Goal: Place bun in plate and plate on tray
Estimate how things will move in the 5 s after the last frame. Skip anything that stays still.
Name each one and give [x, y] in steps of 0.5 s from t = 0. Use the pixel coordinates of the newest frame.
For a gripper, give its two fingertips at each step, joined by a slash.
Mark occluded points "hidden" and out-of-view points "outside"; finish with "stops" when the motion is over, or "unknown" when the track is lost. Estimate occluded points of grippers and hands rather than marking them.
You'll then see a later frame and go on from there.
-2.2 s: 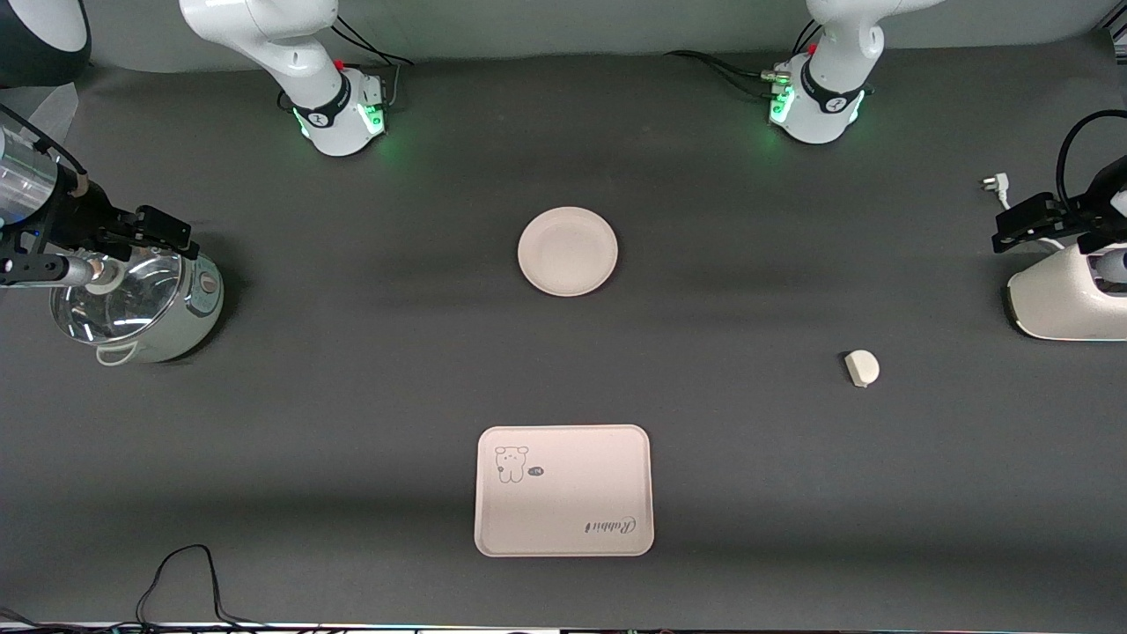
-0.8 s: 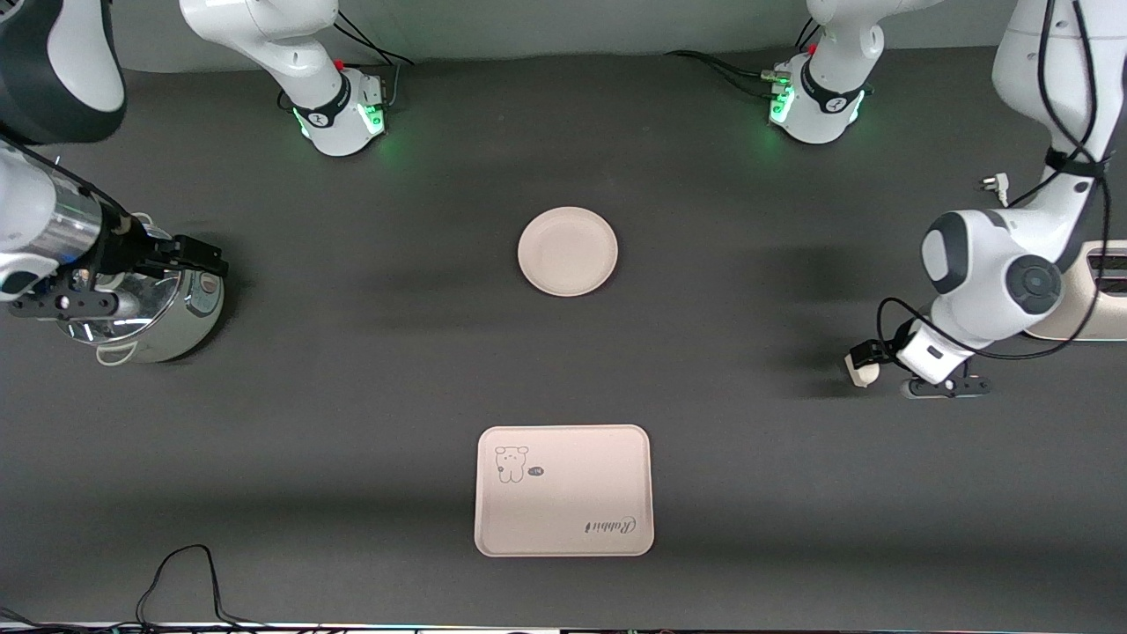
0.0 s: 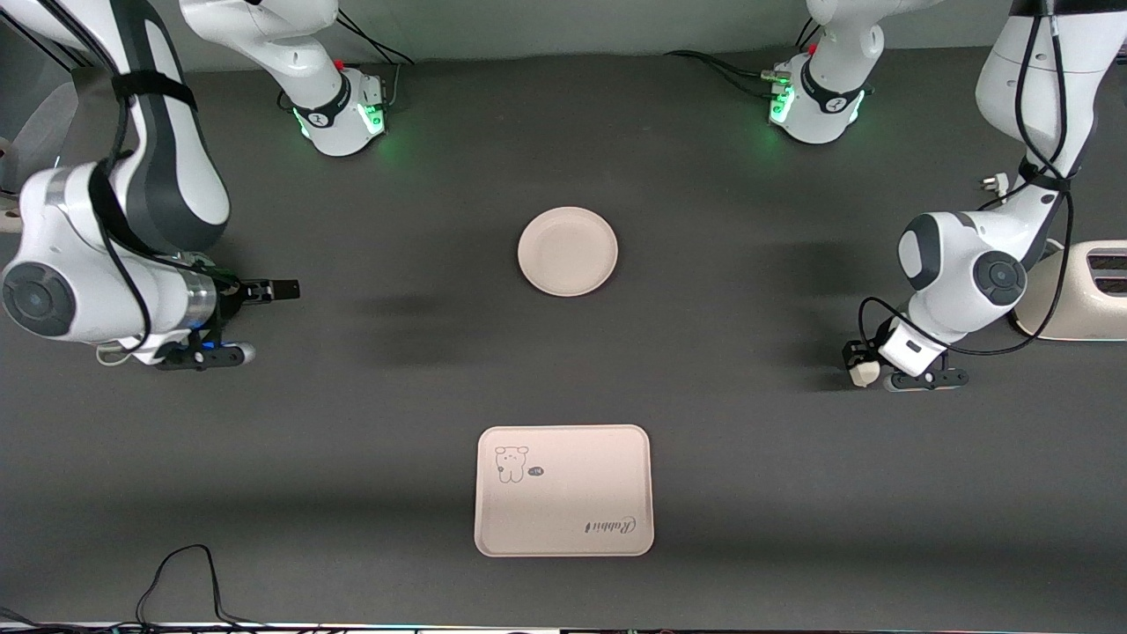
small white bun: [863, 372] [854, 368] [768, 306] [636, 228] [567, 213] [563, 241] stops
robot's left gripper: [847, 366]/[875, 364] [846, 365]/[860, 364] [783, 289]/[800, 285] [623, 218]/[639, 213] [555, 208]/[569, 205] [552, 240]/[571, 235] [539, 243]/[580, 233] [578, 258]/[628, 244] [718, 294]/[775, 276] [854, 303]/[916, 287] [937, 290]/[1003, 277]
robot's right gripper: [244, 294]/[296, 290] [296, 303]/[345, 296] [299, 303]/[347, 297] [318, 302]/[334, 300] [320, 302]/[332, 300] [301, 305]/[347, 298] [312, 303]/[358, 296] [362, 297]/[409, 290] [441, 271]/[487, 268] [496, 250]/[539, 251] [505, 249]/[546, 250]

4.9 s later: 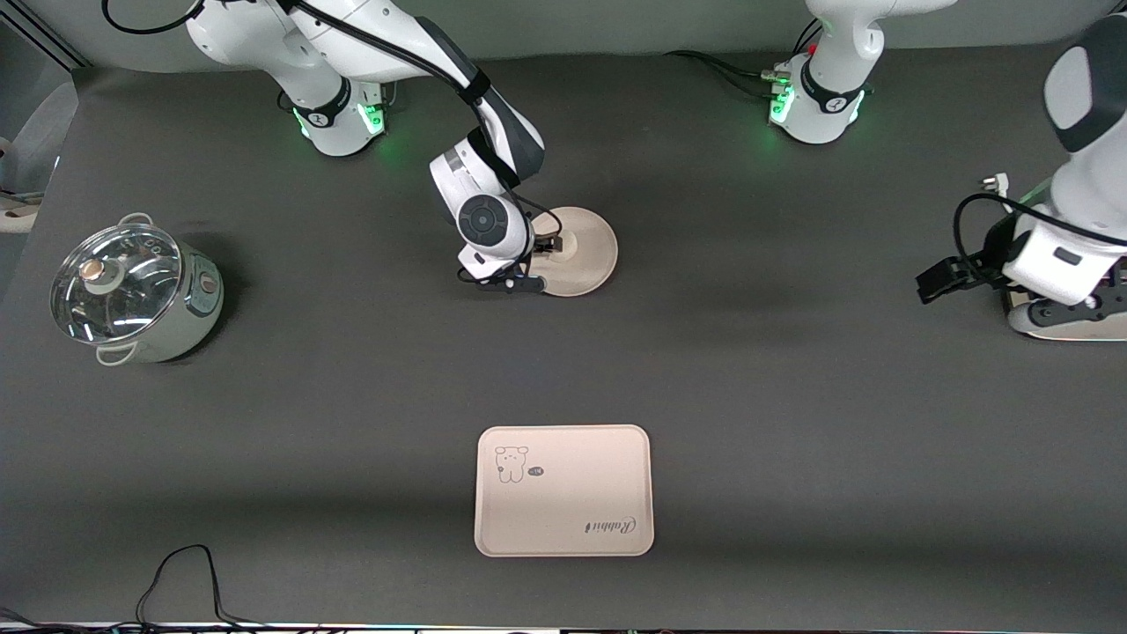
small white bun: [563, 245] [558, 243] [557, 243] [546, 249] [529, 257] [497, 300] [501, 356] [531, 416] [549, 452] stops
round cream plate: [567, 250] [567, 250] [570, 252] [561, 260] [548, 273] [521, 318] [525, 376] [553, 438] [568, 475] stops
robot's left gripper: [925, 297]/[990, 283] [964, 253]/[1035, 243] [965, 247]/[1038, 238] [954, 247]/[1027, 241] [929, 250]/[1003, 248] [935, 255]/[1012, 253] [940, 265]/[1017, 263] stops
robot's right gripper: [506, 247]/[548, 248] [506, 250]/[540, 251] [522, 250]/[527, 250] [521, 251]/[525, 251] [501, 260]/[504, 260] [476, 293]/[479, 293] [466, 359]/[469, 359] [504, 433]/[506, 434] [526, 447]/[528, 448] [524, 448]/[528, 450] [500, 448]/[531, 463]

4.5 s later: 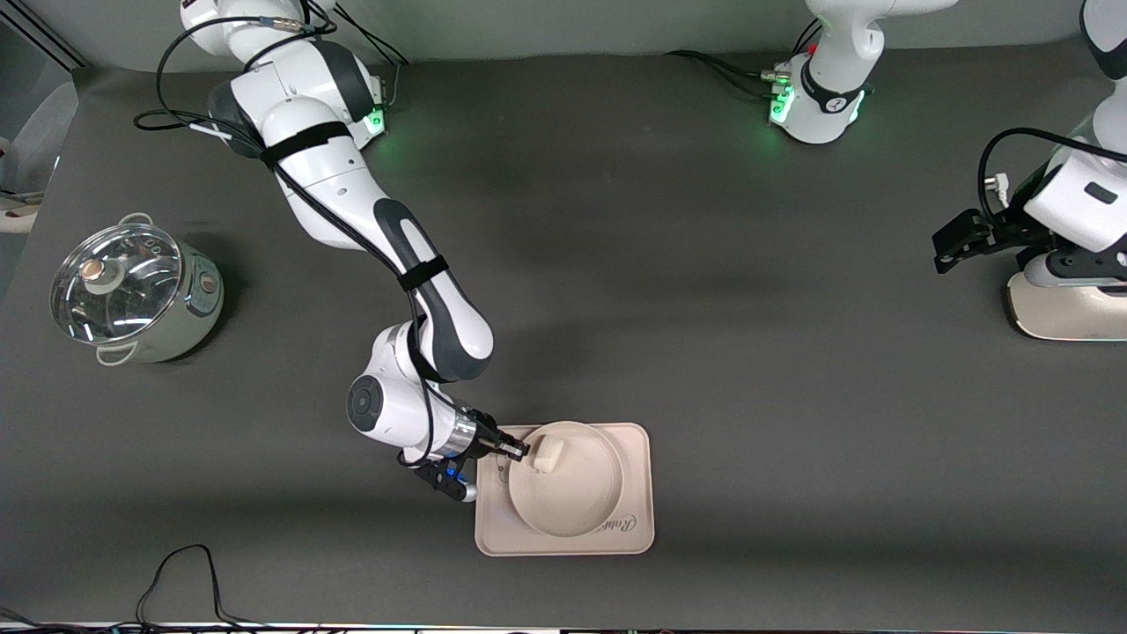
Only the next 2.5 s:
robot's right gripper: [524, 448]/[528, 450] [502, 447]/[531, 462] [422, 445]/[471, 454] [297, 382]/[356, 389] [236, 347]/[298, 354] [155, 305]/[217, 307]

